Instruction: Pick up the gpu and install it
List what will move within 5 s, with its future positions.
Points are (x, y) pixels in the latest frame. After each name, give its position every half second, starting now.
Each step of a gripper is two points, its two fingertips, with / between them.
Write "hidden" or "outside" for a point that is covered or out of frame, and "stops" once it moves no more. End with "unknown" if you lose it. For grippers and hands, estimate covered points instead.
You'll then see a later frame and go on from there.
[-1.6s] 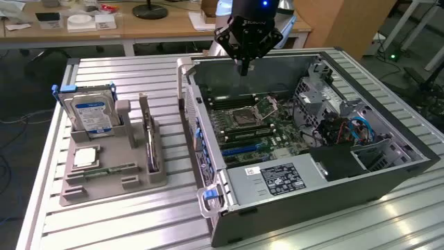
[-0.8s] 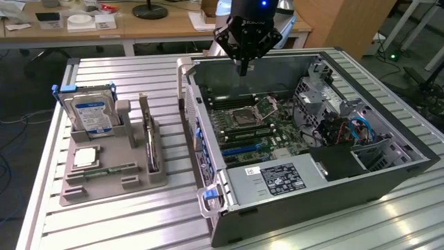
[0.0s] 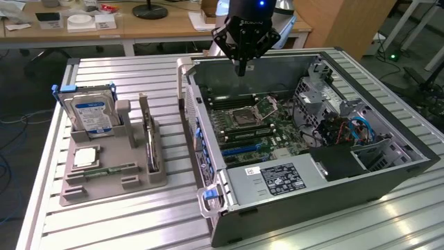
gripper: (239, 74)/(239, 74) (238, 74)/(238, 74) (237, 74)/(237, 74) (236, 74)/(236, 74) (235, 74)/(234, 75) (233, 75)/(233, 75) (232, 75)/(232, 75) (230, 75)/(230, 75) (229, 76)/(229, 76) stops

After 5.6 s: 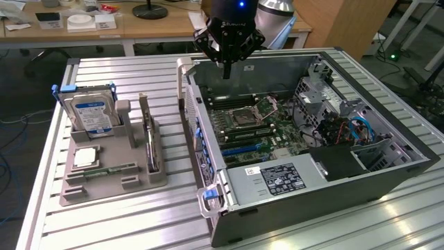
gripper: (225, 76)/(225, 76) (223, 77)/(223, 77) (222, 77)/(222, 77) (221, 77)/(221, 77) (220, 77)/(220, 77) (218, 78)/(218, 78) (217, 78)/(217, 78) (216, 78)/(216, 78) stops

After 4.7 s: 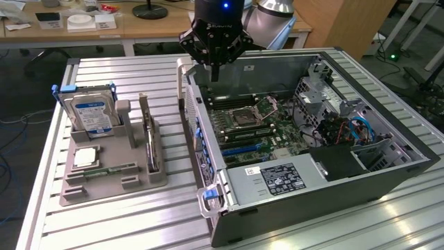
gripper: (213, 79)/(213, 79) (213, 79)/(213, 79) (212, 79)/(212, 79) (212, 80)/(212, 80) (210, 80)/(210, 80) (208, 80)/(208, 80) (206, 81)/(206, 81) (204, 81)/(203, 81) (201, 82)/(201, 82) (199, 82)/(199, 82) (197, 82)/(197, 82)

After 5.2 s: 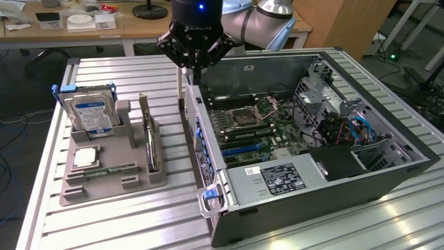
gripper: (196, 83)/(196, 83) (194, 83)/(194, 83) (191, 83)/(191, 83) (189, 84)/(189, 84) (187, 84)/(186, 84) (185, 85)/(185, 85) (183, 85)/(183, 85) (181, 85)/(181, 85) (179, 86)/(179, 86) (177, 86)/(177, 86) (175, 87)/(175, 87)

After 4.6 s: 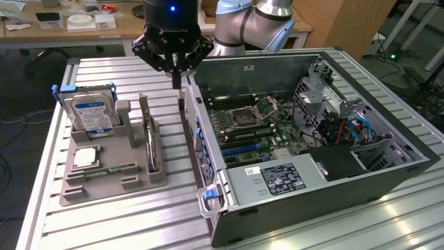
gripper: (177, 87)/(176, 87) (175, 87)/(175, 87) (173, 88)/(172, 88) (170, 88)/(170, 88) (168, 89)/(168, 89) (166, 89)/(166, 89) (164, 90)/(164, 90) (162, 90)/(162, 90) (160, 91)/(160, 91) (158, 91)/(158, 92) (156, 92)/(155, 92)

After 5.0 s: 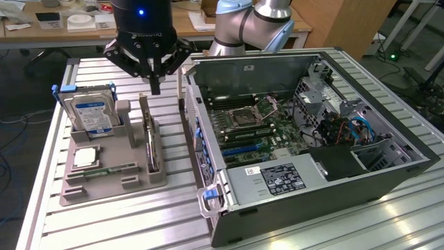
gripper: (156, 92)/(155, 92) (153, 93)/(153, 93) (151, 94)/(151, 94) (149, 94)/(149, 94) (147, 95)/(147, 95) (145, 95)/(145, 95) (143, 96)/(143, 96) stops

